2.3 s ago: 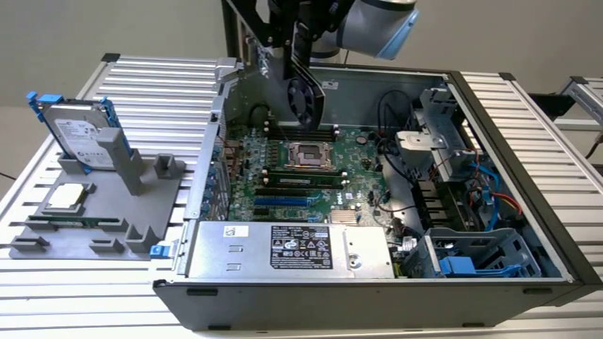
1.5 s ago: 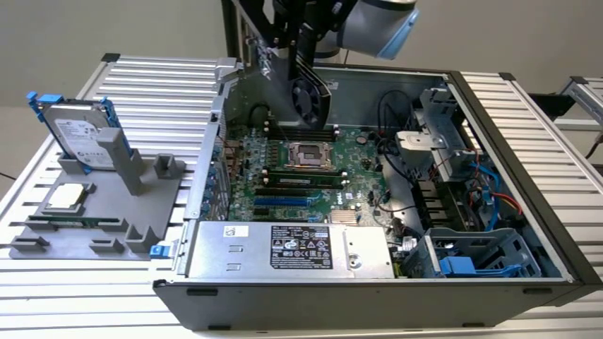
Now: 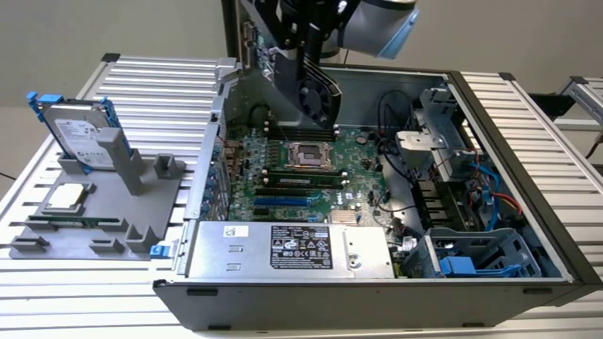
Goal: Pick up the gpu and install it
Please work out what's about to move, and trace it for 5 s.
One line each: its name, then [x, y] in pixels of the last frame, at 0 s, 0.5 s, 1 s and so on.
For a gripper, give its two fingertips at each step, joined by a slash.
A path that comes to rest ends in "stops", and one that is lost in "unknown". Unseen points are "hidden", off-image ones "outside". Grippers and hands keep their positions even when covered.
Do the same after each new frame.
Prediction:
graphics card with black fan: [292, 74] [294, 74] [296, 74] [297, 74] [299, 74] [303, 74] [307, 75] [310, 76] stops
gripper: [300, 71]/[300, 71] [301, 71]/[301, 71] [303, 71]/[303, 71] [307, 72]/[307, 72] [312, 72]/[312, 72] [316, 72]/[316, 72] [321, 72]/[321, 72] [325, 73]/[325, 73] [329, 73]/[329, 73] stops

